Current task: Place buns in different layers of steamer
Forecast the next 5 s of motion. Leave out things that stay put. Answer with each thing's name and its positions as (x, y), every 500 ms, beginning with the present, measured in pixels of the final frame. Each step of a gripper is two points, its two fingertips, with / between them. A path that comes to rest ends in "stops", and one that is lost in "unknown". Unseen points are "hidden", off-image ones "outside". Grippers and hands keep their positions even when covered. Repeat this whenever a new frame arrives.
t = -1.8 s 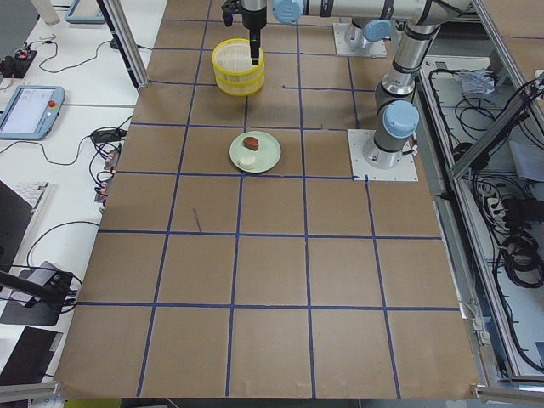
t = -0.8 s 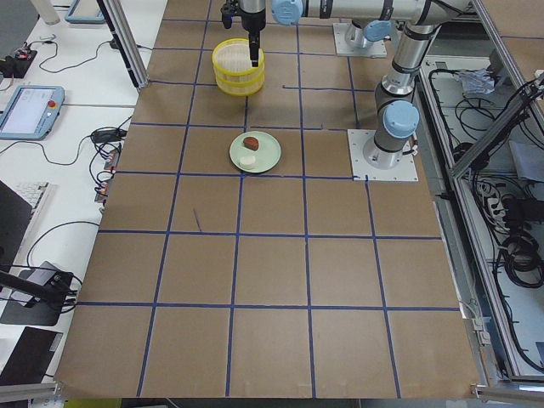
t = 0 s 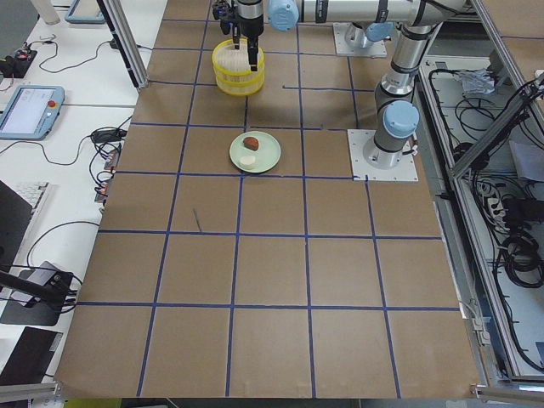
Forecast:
white bun: (247, 161) (247, 161) (247, 161) (247, 161) (247, 161) (247, 161) (247, 161) (244, 154) (227, 119) (232, 77) hidden
yellow steamer layer: (238, 60) (238, 49) (239, 38) (247, 18) (254, 1) stops
robot's left gripper: (254, 71)/(255, 55) (254, 73)/(255, 56) (250, 85)/(250, 69) (246, 135)/(246, 116) (250, 161)/(250, 142) (252, 170)/(253, 151) (253, 168)/(254, 158) (249, 162)/(249, 160) (230, 121)/(230, 120) (235, 71)/(234, 70) (245, 61)/(245, 57)
robot's right gripper: (238, 51)/(239, 44) (238, 46)/(238, 45) (240, 27)/(241, 26) outside outside outside stops

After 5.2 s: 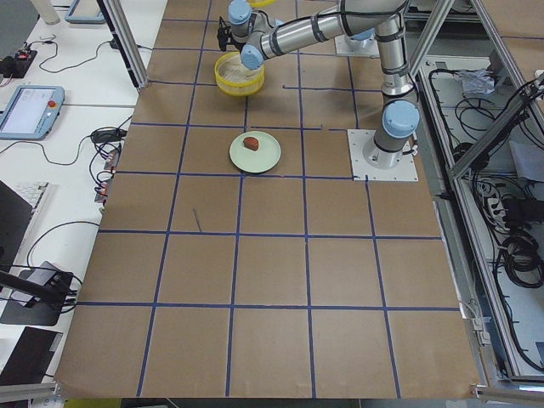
brown bun: (251, 143) (251, 143) (251, 143) (251, 143) (251, 143) (250, 142) (243, 132) (238, 119) (235, 101) (232, 84) (233, 68)
yellow steamer layer: (254, 0) (256, 2) (257, 5) (250, 21) (243, 38) (236, 53) (237, 56) (237, 57) stops
robot's left gripper: (245, 63)/(245, 57) (240, 72)/(238, 56) (229, 111)/(229, 95) (239, 144)/(242, 128) (250, 153)/(253, 139) (254, 153)/(255, 146) (247, 142)/(248, 140) (241, 130)/(242, 128) (239, 123)/(239, 121) (233, 106)/(233, 104) (237, 66)/(237, 64)
robot's right gripper: outside outside outside (248, 20)/(249, 19) (245, 35)/(246, 34) (243, 40)/(244, 39) (243, 42)/(243, 41) (245, 47)/(246, 46) (246, 49)/(246, 48) (244, 47)/(246, 42) (246, 11)/(252, 0)

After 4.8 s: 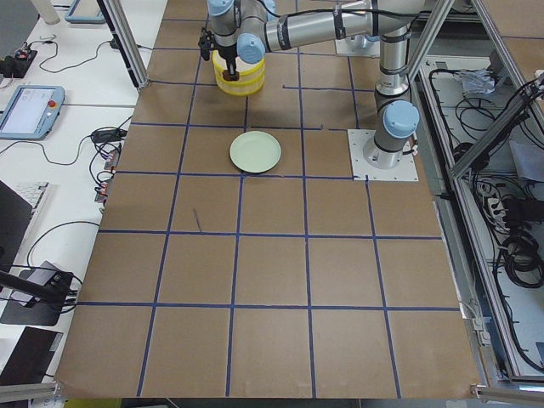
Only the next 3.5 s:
brown bun: (230, 75) (237, 61) (242, 50) (241, 61) stops
robot's left gripper: (233, 86)/(233, 84) (244, 51)/(243, 49) (245, 55)/(245, 52) (242, 62)/(240, 48) (239, 58)/(238, 43) (250, 65)/(251, 47) (255, 63)/(255, 46) (247, 66)/(247, 49)
robot's right gripper: (243, 33)/(247, 24) outside outside outside outside outside outside outside

